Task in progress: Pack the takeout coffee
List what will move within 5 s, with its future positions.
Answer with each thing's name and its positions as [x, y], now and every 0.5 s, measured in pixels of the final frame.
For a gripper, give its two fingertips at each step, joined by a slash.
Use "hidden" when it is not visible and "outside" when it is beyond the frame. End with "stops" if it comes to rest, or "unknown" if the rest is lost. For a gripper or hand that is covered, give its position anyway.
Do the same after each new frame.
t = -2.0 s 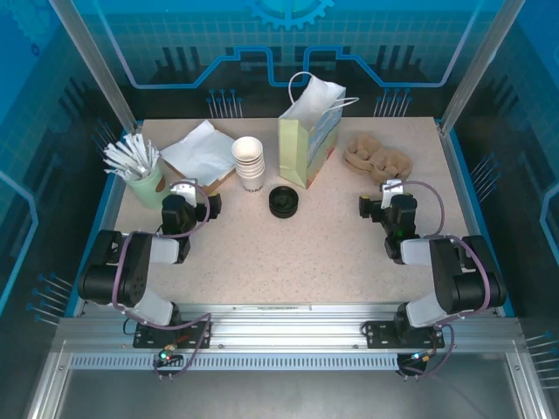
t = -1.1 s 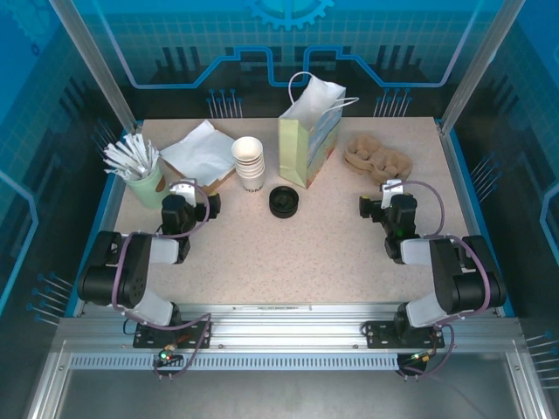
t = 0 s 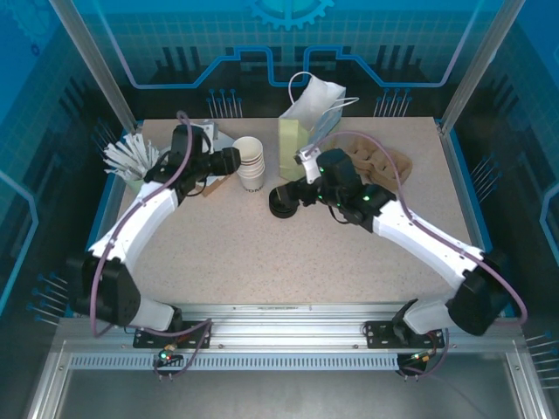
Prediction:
brown paper cup: [248, 155] [248, 155] [248, 155] [248, 154] [247, 154] [255, 167] [262, 180] [276, 214] [289, 249] stops
robot's left gripper: [216, 157]/[236, 156] [225, 148]/[235, 148] [229, 148]/[234, 148] [231, 150]/[233, 150] [232, 146]/[232, 146] [228, 125]/[228, 125] [245, 174]/[245, 174] [276, 235]/[276, 235] [276, 237]/[276, 237] [268, 229]/[281, 233] [247, 209]/[266, 211]
robot's right gripper: [283, 187]/[307, 174] [272, 191]/[295, 178] [271, 193]/[295, 180] [271, 195]/[294, 181] [270, 198]/[293, 184] [272, 195]/[296, 180] [312, 186]/[340, 172] [327, 204]/[355, 191] [327, 209]/[355, 197] [313, 209]/[338, 199] [290, 196]/[303, 192]

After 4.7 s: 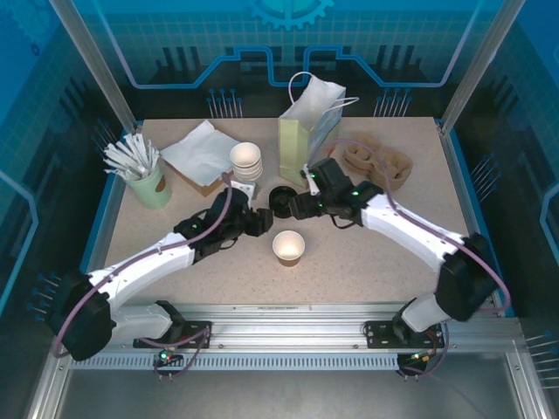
black plastic lid: [283, 200] [283, 200] [283, 200] [283, 200] [283, 200] [283, 196] [282, 183] [284, 163] [282, 152] stops
robot's left gripper: [253, 212]/[270, 215] [247, 209]/[265, 211] [247, 210]/[265, 212] [246, 210]/[265, 212] [246, 211]/[265, 213] [245, 213]/[264, 215] [238, 206]/[256, 205] [250, 171]/[261, 162] [267, 155]/[269, 144] [274, 153]/[275, 141] [277, 152]/[276, 141]
robot's right gripper: [297, 205]/[318, 199] [289, 195]/[300, 192] [291, 195]/[299, 193] [292, 196]/[298, 194] [292, 194]/[297, 192] [293, 193]/[296, 192] [294, 186]/[298, 185] [298, 161]/[300, 161] [287, 154]/[288, 155] [283, 153]/[284, 154] [282, 153]/[282, 154]

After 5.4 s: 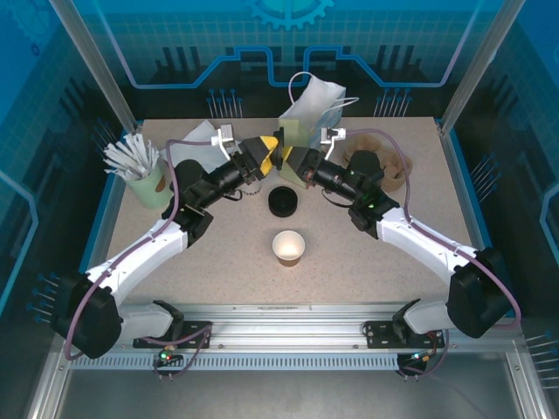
black plastic lid: [279, 148] [282, 187] [286, 225] [288, 243] [288, 245] stops
robot's left gripper: [278, 151]/[277, 141] [268, 171]/[274, 165] [270, 219]/[288, 228] [280, 233]/[296, 246] [279, 235]/[295, 249] [281, 235]/[296, 249] [281, 235]/[297, 248] [280, 236]/[297, 249] [281, 237]/[299, 251] stops
robot's right gripper: [281, 151]/[282, 153] [306, 160]/[316, 164] [335, 202]/[356, 199] [336, 212]/[356, 207] [336, 213]/[357, 209] [336, 213]/[357, 209] [336, 213]/[356, 209] [336, 213]/[356, 209] [335, 213]/[356, 209] [335, 217]/[355, 213] [334, 217]/[354, 214]

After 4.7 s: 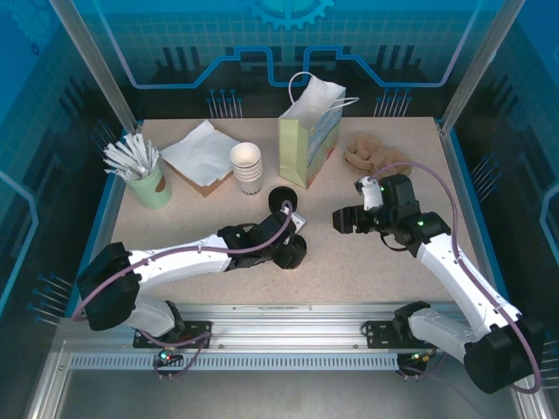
brown paper cup: [290, 250] [290, 250] [290, 247] [291, 241] stops
black plastic lid: [291, 248] [291, 248] [290, 245] [291, 238] [295, 237] stops
robot's left gripper: [282, 239]/[299, 252] [282, 241]/[299, 253] [281, 241]/[299, 252] [283, 228]/[301, 238] [284, 227]/[304, 240] [284, 227]/[306, 241] [261, 222]/[284, 226] [270, 233]/[286, 233] [274, 236]/[286, 236] [271, 235]/[288, 235] [268, 213]/[287, 213]
robot's right gripper: [334, 217]/[355, 213] [334, 218]/[354, 214] [333, 219]/[352, 216] [331, 214]/[351, 211] [331, 215]/[351, 211] [331, 215]/[351, 211] [307, 233]/[326, 229] [304, 232]/[317, 230] [304, 231]/[313, 230] [303, 226]/[317, 225] [330, 193]/[353, 189]

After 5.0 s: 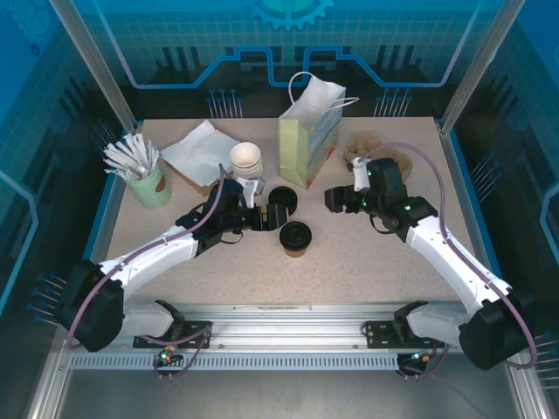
brown pulp cup carrier: [378, 159] [378, 159] [378, 159] [379, 158] [379, 157] [379, 156] [374, 169] [367, 185] [353, 210] [337, 235] [332, 243]
robot's left gripper: [268, 213]/[287, 214] [269, 202]/[289, 204] [270, 202]/[289, 205] [270, 205]/[290, 207] [270, 205]/[290, 207] [270, 206]/[290, 208] [270, 206]/[290, 208] [269, 207]/[289, 209] [264, 211]/[284, 213] [259, 207]/[279, 209] [257, 207]/[278, 209]
robot's right gripper: [328, 194]/[351, 190] [368, 160]/[391, 160] [374, 157]/[391, 153] [374, 158]/[386, 153] [374, 157]/[383, 151] [376, 156]/[381, 152] [378, 151]/[384, 148] [384, 148]/[391, 145] [341, 223]/[348, 219] [330, 237]/[337, 233] [326, 243]/[336, 238]

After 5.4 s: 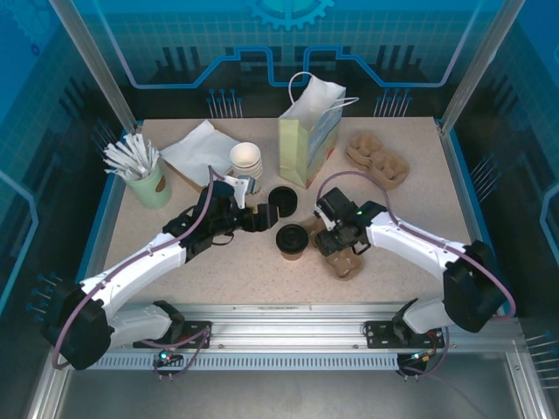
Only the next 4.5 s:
brown paper cup: [292, 243] [292, 243] [290, 243] [279, 245] [275, 247] stops
black plastic lid: [292, 238] [292, 238] [290, 239] [279, 242] [275, 243] stops
brown pulp cup carrier: [333, 247] [333, 247] [333, 247] [333, 247] [333, 247] [333, 247] [322, 251] stops
robot's left gripper: [255, 209]/[276, 211] [252, 210]/[273, 212] [250, 210]/[272, 212] [244, 211]/[267, 212] [235, 210]/[259, 211] [238, 211]/[261, 212] [239, 211]/[262, 213] [239, 211]/[262, 213] [243, 207]/[265, 208] [244, 205]/[266, 207]
robot's right gripper: [324, 245]/[339, 237] [300, 238]/[318, 234] [290, 238]/[306, 237] [280, 242]/[294, 241] [290, 233]/[307, 231] [327, 235]/[347, 236] [311, 245]/[331, 244] [312, 200]/[334, 196] [308, 134]/[331, 136] [318, 118]/[338, 125]

